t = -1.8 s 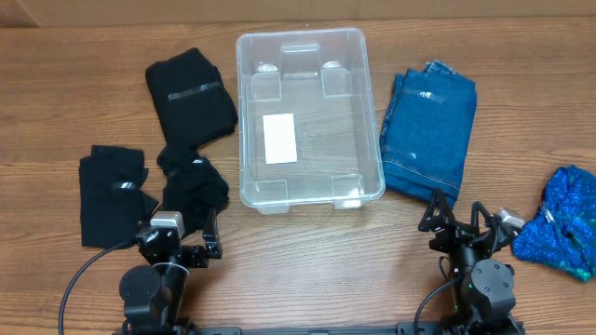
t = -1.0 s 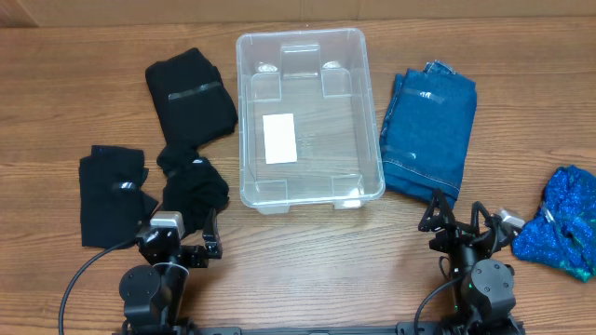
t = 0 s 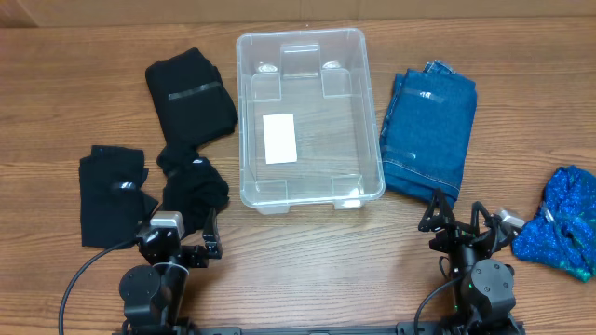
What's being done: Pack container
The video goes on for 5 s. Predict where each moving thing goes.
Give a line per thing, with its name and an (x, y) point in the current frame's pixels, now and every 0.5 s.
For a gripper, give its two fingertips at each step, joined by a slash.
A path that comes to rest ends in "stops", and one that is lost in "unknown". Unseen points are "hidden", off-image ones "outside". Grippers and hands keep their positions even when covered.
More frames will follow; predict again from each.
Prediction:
robot's right gripper: (436, 191)/(476, 205) (433, 189)/(474, 196) (459, 130)/(519, 143) (504, 77)/(557, 97) (479, 92)/(522, 102) (466, 111)/(501, 122) (456, 123)/(488, 135) (509, 123)/(550, 147) outside (555, 188)/outside (545, 202)/(578, 223)

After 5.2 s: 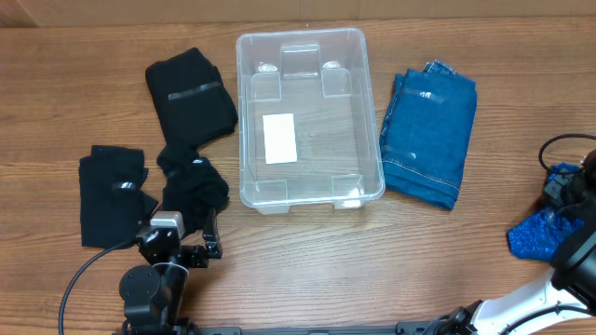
blue-green sequin garment: (559, 221) (564, 167) (421, 88) (337, 63) (301, 76) (300, 90) (304, 105) stops
robot's right gripper: (554, 207)/(561, 211) (587, 156)/(588, 156) (451, 50)/(452, 50) (345, 56)/(346, 56) (316, 60)/(316, 60) (313, 70)/(313, 69) (317, 109)/(332, 75) (313, 103)/(320, 99) (320, 121)/(321, 121) (310, 114)/(316, 113) (394, 62)/(438, 69)

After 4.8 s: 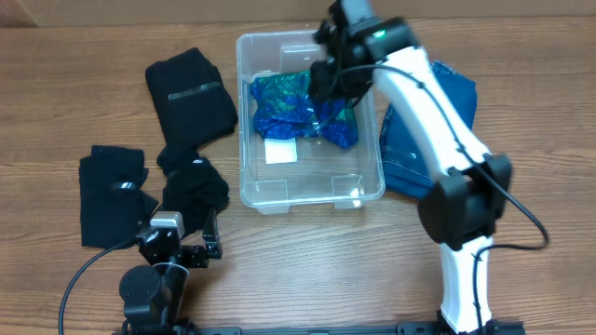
crumpled black garment: (192, 190) (192, 190) (192, 190) (191, 193) (190, 195) (190, 195) (203, 158) (255, 94) (358, 130) (348, 145) (343, 152)
robot's left gripper: (164, 208)/(212, 209) (163, 206)/(212, 208) (167, 202)/(215, 204) (162, 166)/(209, 160) (161, 197)/(205, 186) (171, 203)/(199, 195) (187, 177)/(189, 176) (271, 79)/(273, 80) (350, 127)/(353, 127) (342, 133)/(344, 132) (334, 155)/(359, 152)
robot's right gripper: (313, 96)/(328, 94) (520, 81)/(565, 109) (560, 91)/outside stops

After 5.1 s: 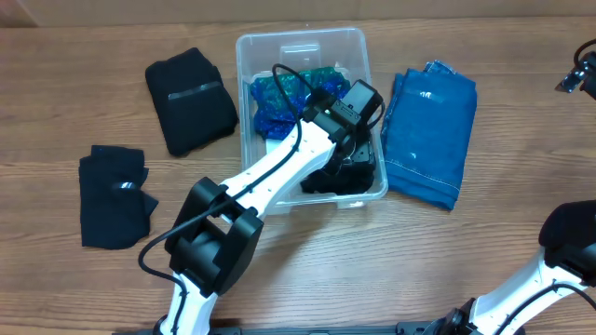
flat folded black garment: (114, 196) (114, 196) (114, 196) (114, 196) (114, 196) (114, 196) (114, 196) (115, 196) (125, 188) (147, 162) (244, 80)
robot's left gripper: (334, 156)/(365, 154) (330, 147)/(371, 145) (351, 126)/(355, 126) (347, 136)/(359, 135) (153, 137)/(199, 123) (106, 214)/(143, 190) (112, 198)/(151, 180) (117, 201)/(154, 186) (129, 200)/(141, 197) (139, 174)/(140, 174) (220, 63)/(222, 63)

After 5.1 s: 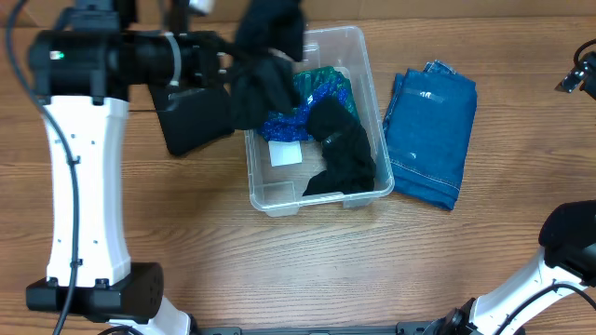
flat folded black garment: (267, 61) (357, 91) (308, 111) (306, 158) (293, 161) (280, 163) (277, 160) (279, 158) (286, 156) stops
robot's left gripper: (253, 59)/(254, 59) (351, 94)/(351, 94) (308, 124)/(309, 124) (308, 143)/(310, 143) (283, 161)/(285, 161) (249, 166)/(250, 166) (257, 152)/(259, 152) (262, 154)/(264, 154) (302, 150)/(328, 148) (306, 129)/(319, 129) (304, 150)/(305, 150)

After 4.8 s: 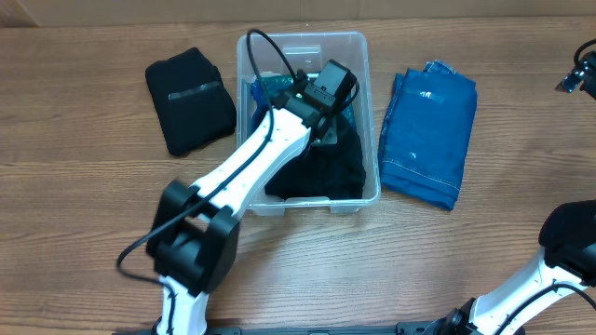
thick folded black garment with tape band: (191, 100) (191, 100) (191, 100) (191, 100) (191, 100) (191, 100) (193, 100) (177, 96) (273, 72) (319, 74) (312, 98)
robot's left gripper: (309, 128)/(309, 128) (304, 156)/(304, 156) (333, 96)/(333, 96) (319, 79)/(327, 79) (139, 82)/(185, 63) (155, 120)/(190, 101) (167, 117)/(189, 105) (172, 105)/(174, 104) (265, 42)/(268, 42) (329, 72)/(331, 71) (294, 100)/(313, 96)

